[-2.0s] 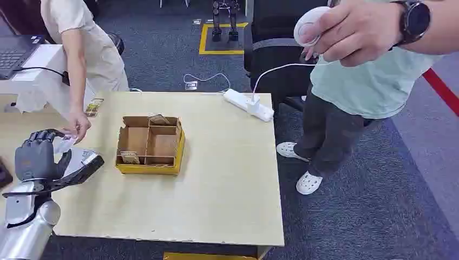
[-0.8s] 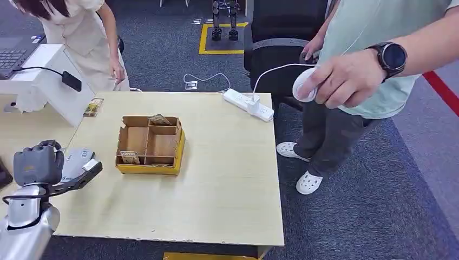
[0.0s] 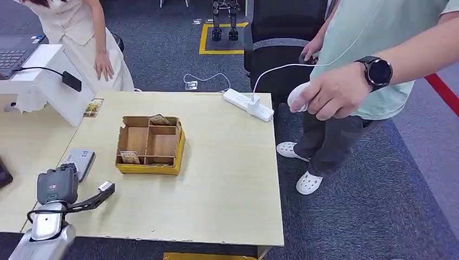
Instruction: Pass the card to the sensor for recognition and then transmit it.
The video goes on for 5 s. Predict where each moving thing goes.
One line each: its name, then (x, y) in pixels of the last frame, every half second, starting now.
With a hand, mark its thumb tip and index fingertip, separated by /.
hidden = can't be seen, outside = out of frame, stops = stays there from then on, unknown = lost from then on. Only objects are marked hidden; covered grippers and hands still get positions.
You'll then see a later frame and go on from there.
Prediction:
white card: hidden hidden (77, 154) (66, 128) (54, 102) (50, 64) (40, 50) (32, 57) stops
white handheld controller: (303, 97) (301, 89) (290, 4) hidden hidden hidden hidden hidden hidden (330, 5) (320, 11)
robot hand: (75, 172)/(72, 165) (80, 175)/(76, 167) (75, 157)/(72, 150) (66, 135)/(59, 126) (56, 113)/(46, 102) (60, 121)/(55, 89) (63, 151)/(69, 104) (79, 180)/(96, 137) (128, 204)/(143, 167) (156, 204)/(163, 167) (159, 196)/(162, 159)
left person's hand: (98, 78)/(106, 81) (98, 78)/(106, 80) (103, 61)/(105, 67) (80, 69)/(80, 78) (57, 77)/(55, 89) (53, 52)/(52, 62) (42, 38)/(44, 45) (30, 51)/(38, 58) (30, 59)/(39, 65) stops
right person's hand with watch: (301, 94)/(291, 111) (296, 83)/(288, 101) (287, 0)/(280, 6) (284, 0)/(277, 4) (281, 0)/(274, 2) outside outside (364, 0)/(361, 2) (349, 0)/(346, 6) (327, 3)/(320, 11) (317, 6)/(309, 20)

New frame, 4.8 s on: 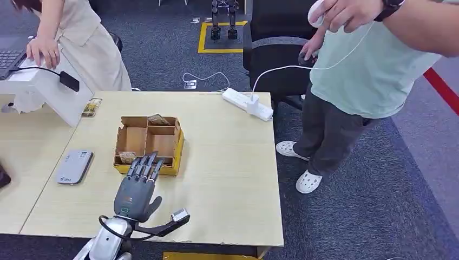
printed card: (159, 165) (159, 165) (159, 165) (159, 165) (159, 165) (159, 165) (159, 165) (158, 166) (156, 169) (154, 172) (153, 175)
white handheld controller: (322, 11) (316, 10) (310, 8) (309, 7) (313, 4) (313, 9) (314, 14) (316, 16) (316, 17) (325, 1) hidden
robot hand: (160, 198)/(162, 160) (159, 195)/(161, 158) (157, 192)/(159, 155) (158, 186)/(154, 148) (157, 182)/(149, 145) (160, 182)/(151, 143) (159, 177)/(153, 151) (156, 171)/(154, 161) (157, 170)/(156, 162) (153, 170)/(153, 161) (125, 154)/(125, 145)
right person's hand with watch: (319, 6)/(311, 21) (313, 5)/(305, 19) (306, 3)/(298, 18) (305, 2)/(297, 17) (309, 0)/(301, 14) (310, 4)/(302, 18) (312, 9)/(304, 24) (314, 12)/(306, 27) (315, 12)/(306, 27) (324, 0)/(318, 9) outside

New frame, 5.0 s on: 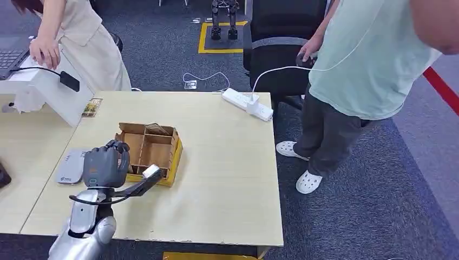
robot hand: (125, 154)/(125, 145) (125, 153)/(122, 131) (123, 156)/(119, 122) (106, 174)/(116, 131) (98, 193)/(119, 152) (107, 203)/(128, 164) (130, 210)/(149, 173) (145, 212)/(161, 175) (150, 207)/(162, 170) (155, 202)/(163, 164) (156, 197)/(161, 158)
right person's hand with watch: outside outside outside outside outside outside (359, 0)/(351, 1) (352, 0)/(344, 5) (341, 1)/(333, 10) (330, 1)/(321, 15) (327, 5)/(319, 20)

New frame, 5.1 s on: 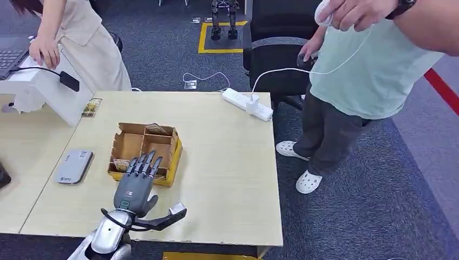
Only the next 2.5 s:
printed card: (153, 175) (153, 175) (152, 176) (140, 165) (91, 108) (49, 72)
robot hand: (156, 196)/(161, 157) (152, 189)/(156, 157) (148, 182)/(148, 164) (132, 167)/(131, 157) (82, 112)/(80, 102) (48, 78)/(44, 68)
left person's hand: (32, 58)/(39, 65) (32, 58)/(39, 65) (32, 58)/(39, 65) (31, 57)/(40, 64) (44, 47)/(47, 56) (48, 46)/(52, 56)

